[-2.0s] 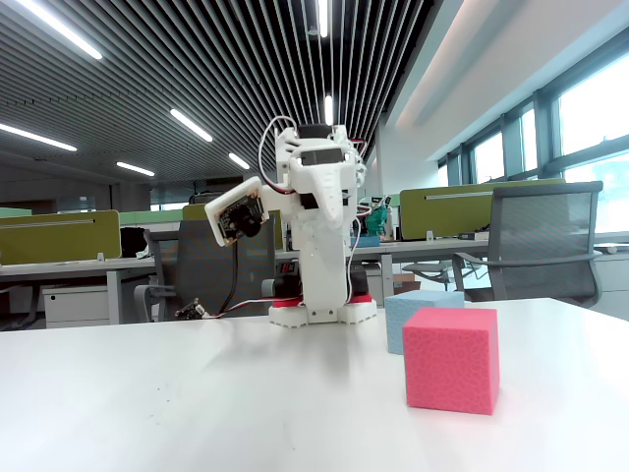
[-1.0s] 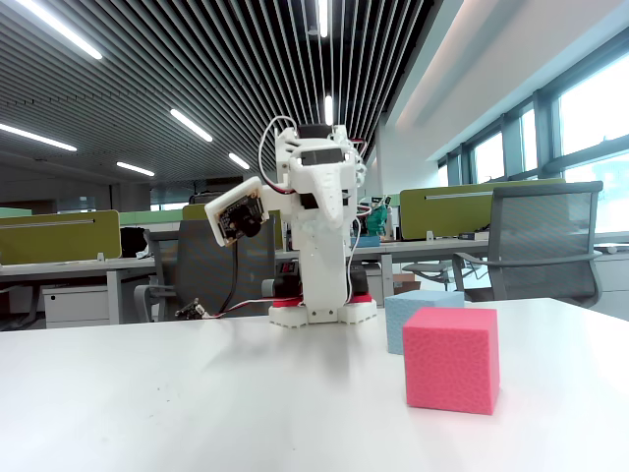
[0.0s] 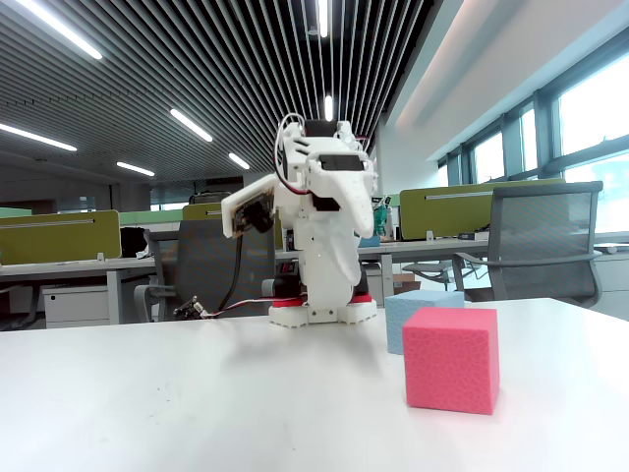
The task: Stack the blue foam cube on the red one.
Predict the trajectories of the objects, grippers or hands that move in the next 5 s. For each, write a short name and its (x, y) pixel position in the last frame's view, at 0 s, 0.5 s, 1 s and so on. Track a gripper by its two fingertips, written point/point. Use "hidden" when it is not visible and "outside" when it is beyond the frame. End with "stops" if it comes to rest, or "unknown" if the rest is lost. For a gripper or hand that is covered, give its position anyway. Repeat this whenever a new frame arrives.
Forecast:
blue foam cube: (425, 323) (425, 323) (425, 323) (425, 323) (434, 287) (446, 242) (459, 198) (444, 146) (428, 222) (450, 277) (450, 279)
white robot gripper: (367, 236)/(355, 283) (419, 215)/(366, 250) (444, 245)/(374, 268) (462, 288)/(381, 299) (472, 264)/(392, 277) (479, 222)/(404, 242) (487, 180)/(415, 207) (461, 121)/(404, 159) (440, 214)/(392, 232) (465, 265)/(409, 271) (465, 225)/(406, 248)

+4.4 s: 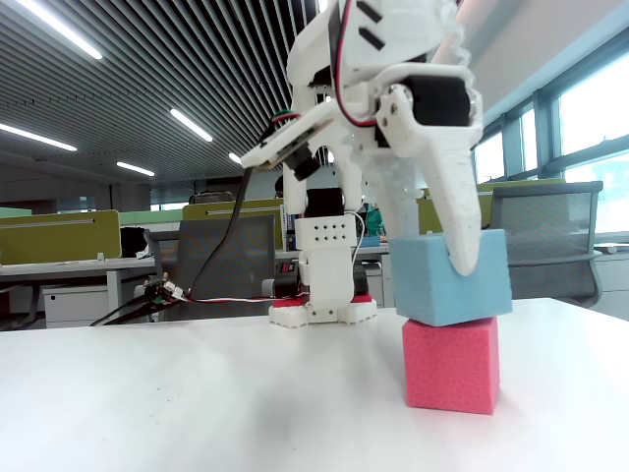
white robot gripper: (465, 273)/(410, 275) (465, 233)/(407, 252) (466, 193)/(404, 229) (449, 160)/(392, 210) (380, 169)/(355, 218) (375, 226)/(358, 262) (387, 233)/(371, 272) (392, 223)/(374, 273) stops

